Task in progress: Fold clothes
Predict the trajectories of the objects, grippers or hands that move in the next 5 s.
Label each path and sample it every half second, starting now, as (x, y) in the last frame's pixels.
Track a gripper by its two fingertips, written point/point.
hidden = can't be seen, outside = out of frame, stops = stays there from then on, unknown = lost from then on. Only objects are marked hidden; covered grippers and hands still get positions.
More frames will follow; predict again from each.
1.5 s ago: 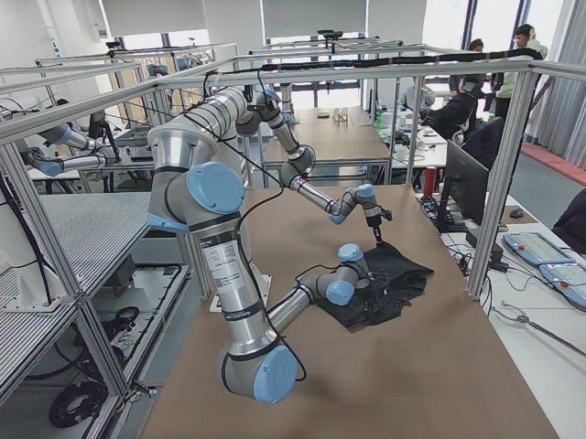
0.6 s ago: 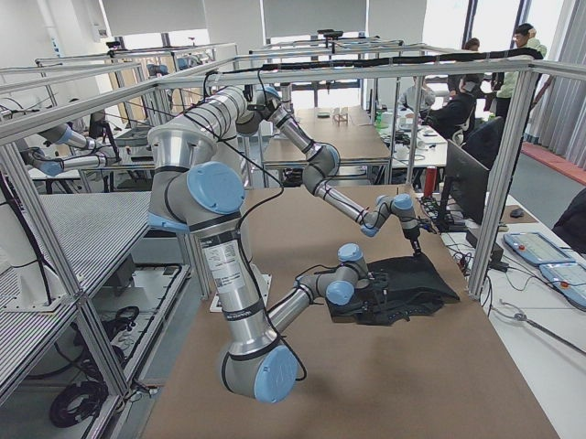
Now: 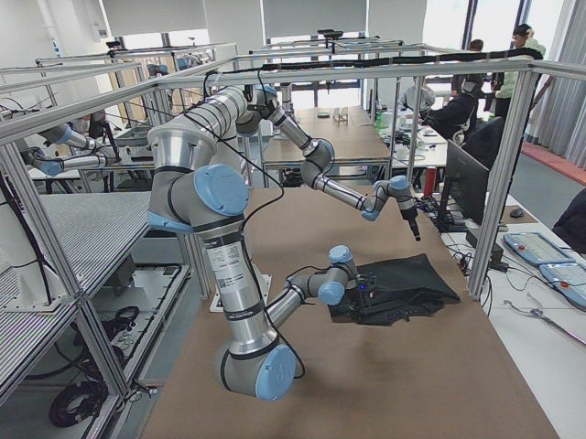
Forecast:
black t-shirt: (392, 290) (392, 290) (392, 290) (392, 290) (391, 290) (389, 291) (384, 292) (374, 294) stops
left gripper: (361, 319)/(363, 314) (355, 320)/(358, 315) (349, 321)/(352, 316) (347, 320)/(349, 317) (343, 319)/(345, 317) (336, 317)/(337, 316) (326, 316)/(328, 314) (313, 315)/(315, 313) (313, 313)/(316, 309) (318, 310)/(321, 305) (322, 308)/(324, 303)
right gripper: (417, 241)/(420, 240) (412, 240)/(416, 239) (408, 239)/(412, 238) stops

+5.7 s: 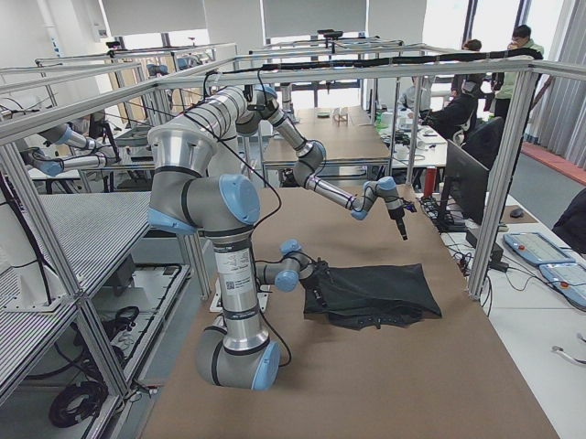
left gripper: (323, 307)/(326, 303) (323, 307)/(325, 303) (322, 307)/(325, 303) (319, 308)/(321, 305) (316, 309)/(318, 306) (315, 309)/(317, 306) (322, 306)/(324, 302) (328, 302)/(331, 298) (332, 300)/(335, 295) stops
right gripper: (404, 241)/(407, 239) (403, 242)/(407, 240) (403, 242)/(407, 241) (403, 242)/(407, 241) (403, 242)/(407, 241) (399, 242)/(403, 240) (385, 241)/(389, 239) (372, 240)/(375, 238) (356, 241)/(360, 239) (338, 245)/(342, 243) (320, 249)/(324, 246)

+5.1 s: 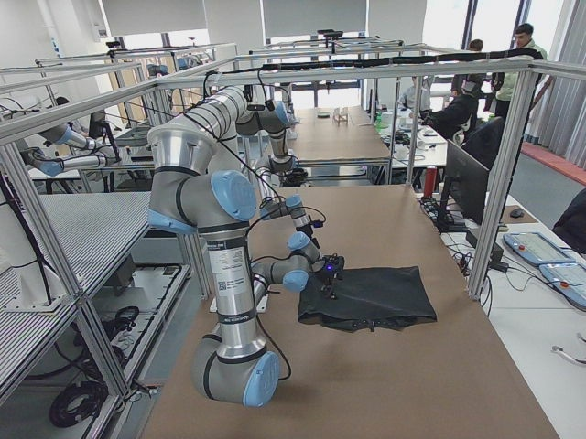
left gripper: (332, 300)/(335, 295) (332, 300)/(335, 295) (332, 300)/(335, 295) (332, 300)/(335, 295) (332, 300)/(335, 296) (332, 301)/(335, 296) (331, 303)/(334, 298) (325, 309)/(328, 305) (314, 318)/(317, 312) stops
right gripper: (317, 250)/(320, 247) (311, 253)/(315, 250) (306, 256)/(309, 254) (304, 260)/(308, 258) (303, 263)/(307, 261) stops

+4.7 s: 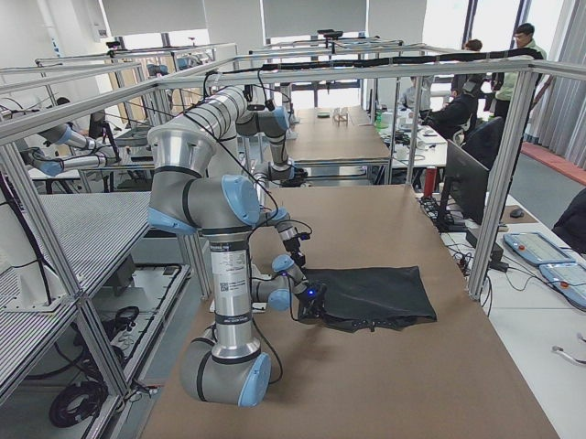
left gripper: (309, 318)/(311, 316) (311, 311)/(313, 310) (313, 303)/(315, 301) (315, 294)/(317, 292) (327, 290)/(328, 289) (349, 295)/(351, 293) (369, 306)/(372, 304) (381, 310)/(384, 307) (377, 306)/(381, 303) (371, 305)/(374, 303) (365, 305)/(368, 303)
right gripper: (302, 269)/(305, 267) (304, 265)/(307, 263) (310, 254)/(313, 253) (315, 244)/(318, 243) (328, 237)/(331, 237) (350, 240)/(353, 239) (377, 252)/(380, 251) (397, 260)/(400, 258) stops

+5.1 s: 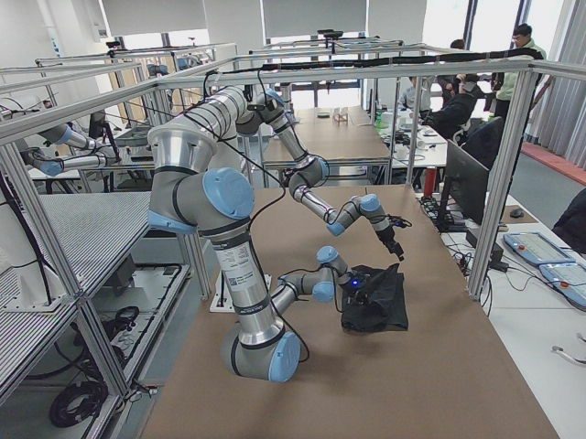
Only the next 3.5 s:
black t-shirt: (374, 299) (378, 301) (383, 303) stops
left gripper: (363, 305)/(366, 303) (389, 308)/(392, 306) (415, 311)/(418, 310) (419, 326)/(422, 324) (419, 342)/(423, 340) (419, 354)/(424, 351) outside outside
right gripper: (400, 262)/(404, 259) (400, 261)/(404, 258) (400, 261)/(404, 258) (393, 252)/(396, 250) (384, 242)/(388, 240) (375, 228)/(379, 227) (362, 202)/(366, 201) (349, 176)/(353, 175)

